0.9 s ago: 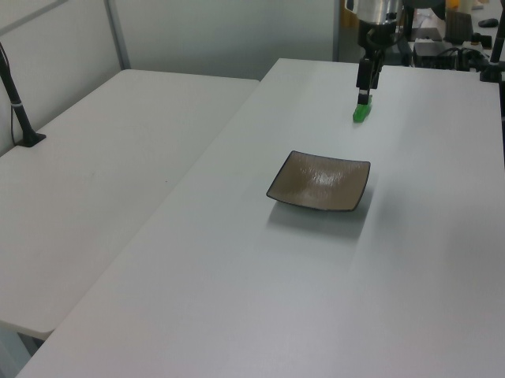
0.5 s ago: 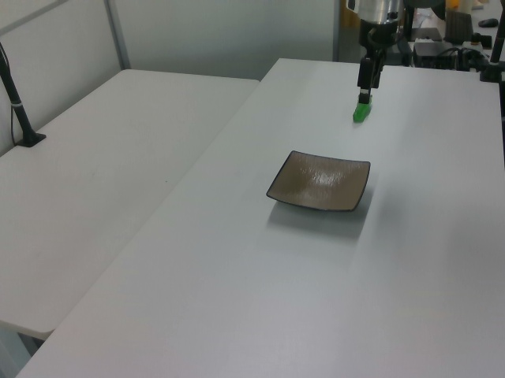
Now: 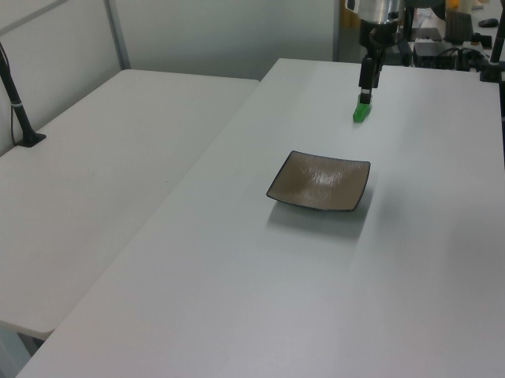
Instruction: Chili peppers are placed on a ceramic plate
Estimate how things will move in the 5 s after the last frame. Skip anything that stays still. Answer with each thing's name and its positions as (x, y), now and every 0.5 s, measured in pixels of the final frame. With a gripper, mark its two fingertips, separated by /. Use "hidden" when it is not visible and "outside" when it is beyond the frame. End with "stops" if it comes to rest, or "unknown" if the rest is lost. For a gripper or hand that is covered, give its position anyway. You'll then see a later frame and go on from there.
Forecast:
green chili pepper: (362, 108) (362, 108) (362, 108) (362, 108) (362, 108) (362, 108) (362, 108) (362, 108) (358, 107) (355, 105) (349, 95)
gripper: (373, 89)/(366, 104) (370, 83)/(376, 98) (365, 74)/(383, 89) (358, 76)/(382, 90) (356, 77)/(382, 90) (357, 83)/(382, 96) (353, 92)/(376, 105) (351, 98)/(373, 112) (357, 106)/(364, 111) (355, 103)/(363, 108) (349, 94)/(355, 99)

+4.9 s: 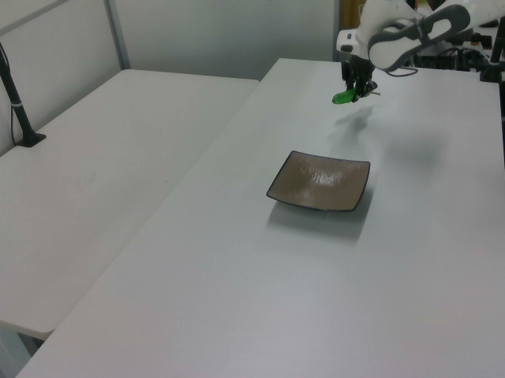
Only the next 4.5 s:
green chili pepper: (350, 95) (348, 91) (338, 96) (325, 111) (318, 140) (316, 168) (316, 173) stops
gripper: (349, 95)/(355, 101) (350, 89)/(354, 94) (339, 97)/(340, 102) (324, 114)/(320, 118) (318, 134)/(312, 138) (323, 132)/(309, 143) (323, 127)/(308, 137) (348, 110)/(339, 126) (367, 93)/(360, 110) (373, 91)/(366, 107)

